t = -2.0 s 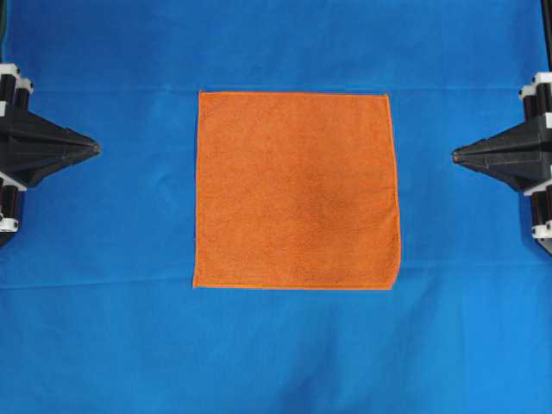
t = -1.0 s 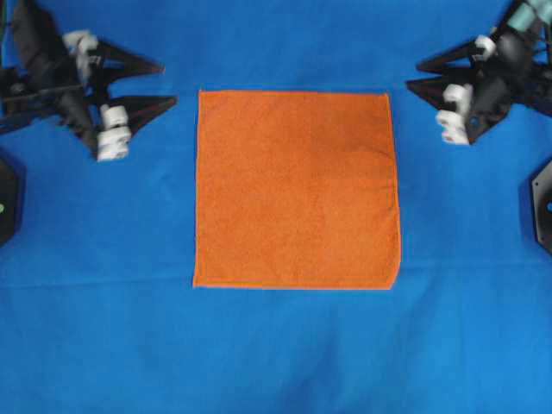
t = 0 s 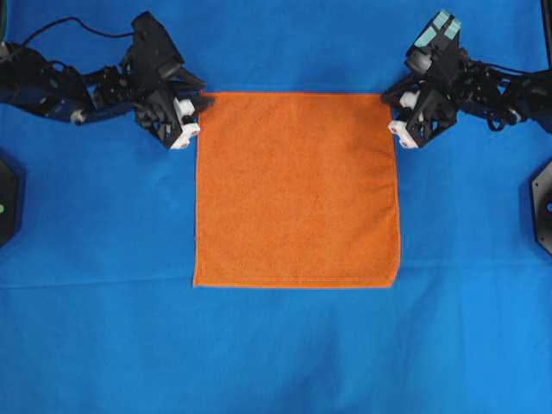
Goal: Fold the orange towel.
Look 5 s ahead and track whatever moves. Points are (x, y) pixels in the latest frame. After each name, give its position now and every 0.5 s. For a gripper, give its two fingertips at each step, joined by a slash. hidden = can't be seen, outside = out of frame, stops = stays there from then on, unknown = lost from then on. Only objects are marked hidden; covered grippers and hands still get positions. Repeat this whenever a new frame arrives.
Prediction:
orange towel: (296, 191) (296, 191) (296, 187) (297, 200) (296, 226) (296, 237) (296, 238) (297, 240) (297, 240) (297, 240) (298, 232)
robot's left gripper: (206, 86)/(215, 102) (213, 98)/(215, 102) (212, 91)/(214, 96) (212, 142)/(213, 147) (204, 233)/(204, 237) (201, 278)/(201, 283) (201, 271)/(199, 290) (201, 256)/(198, 289) (210, 202)/(211, 234) (209, 182)/(213, 212) (207, 184)/(209, 203)
robot's right gripper: (380, 104)/(392, 88) (380, 105)/(388, 94) (381, 92)/(390, 81) (381, 134)/(387, 121) (393, 209)/(396, 194) (402, 262)/(403, 246) (397, 274)/(398, 257) (392, 293)/(395, 246) (384, 223)/(397, 179) (382, 211)/(397, 170) (382, 210)/(390, 185)

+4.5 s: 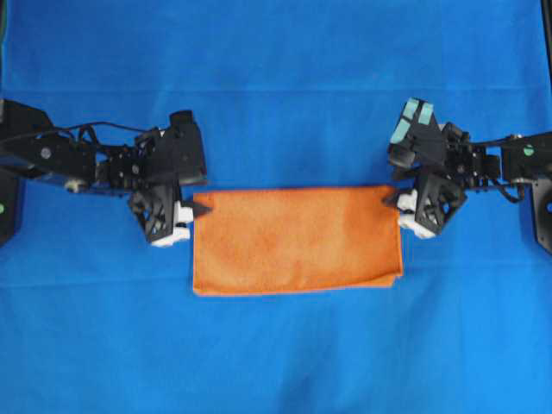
orange towel: (297, 240) (298, 231) (298, 223) (299, 215) (307, 203) (329, 172) (318, 165) (348, 171) (367, 176) (334, 183) (322, 185)
robot's left gripper: (209, 182)/(213, 212) (207, 184)/(209, 203) (204, 192)/(204, 196) (204, 185)/(205, 190) (205, 191)/(205, 195) (269, 253)/(268, 257) (333, 267)/(332, 272) (362, 274)/(361, 278) (397, 278)/(396, 283) (310, 273)/(309, 277) (294, 276)/(294, 280)
robot's right gripper: (382, 211)/(397, 170) (382, 210)/(390, 185) (383, 209)/(387, 195) (397, 187)/(401, 171) (403, 184)/(407, 167) (381, 97)/(390, 81) (318, 56)/(326, 40) (336, 60)/(344, 44) (373, 64)/(382, 49) (314, 76)/(321, 62) (297, 80)/(304, 65)

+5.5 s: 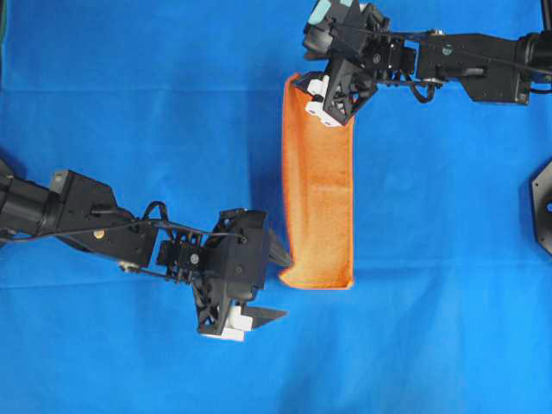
orange towel: (318, 184) (313, 184) (307, 185) (301, 185) (301, 185) (301, 185) (301, 184) (302, 180) (302, 176) (302, 156) (302, 155)
robot's left gripper: (295, 265)/(286, 319) (248, 252)/(238, 304) (198, 230)/(184, 285) (175, 171)/(169, 226) (196, 149)/(194, 203) (254, 67)/(268, 112) (264, 60)/(281, 96) (273, 82)/(275, 86) (274, 83)/(275, 87) (277, 51)/(278, 55) (277, 51)/(279, 55)
robot's right gripper: (290, 90)/(310, 46) (309, 87)/(329, 41) (387, 121)/(405, 69) (410, 173)/(420, 122) (402, 160)/(415, 110) (356, 106)/(378, 64) (338, 111)/(359, 76) (339, 102)/(346, 90) (338, 103)/(345, 90) (345, 72)/(353, 60) (343, 67)/(352, 54)

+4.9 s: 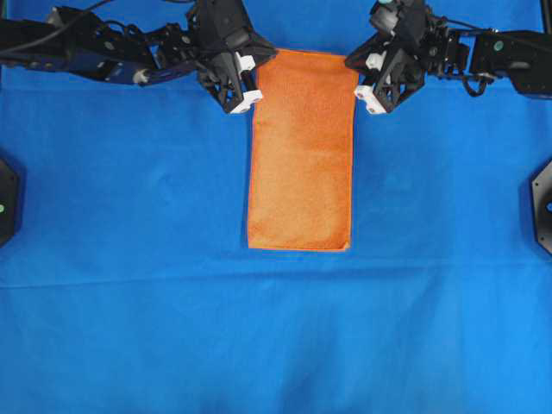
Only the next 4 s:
orange towel: (302, 151) (301, 172) (300, 189) (299, 203) stops
robot's left gripper: (277, 49)/(279, 53) (271, 98)/(272, 103) (264, 199)/(263, 204) (262, 229)/(262, 234) (260, 212)/(257, 251) (232, 188)/(226, 246) (139, 162)/(129, 226) (89, 148)/(83, 209) (89, 146)/(83, 206)
robot's right gripper: (345, 67)/(353, 54) (346, 108)/(352, 93) (350, 195)/(353, 179) (344, 226)/(347, 210) (341, 248)/(349, 203) (365, 224)/(371, 172) (442, 202)/(442, 143) (464, 213)/(463, 156) (464, 214)/(461, 158)

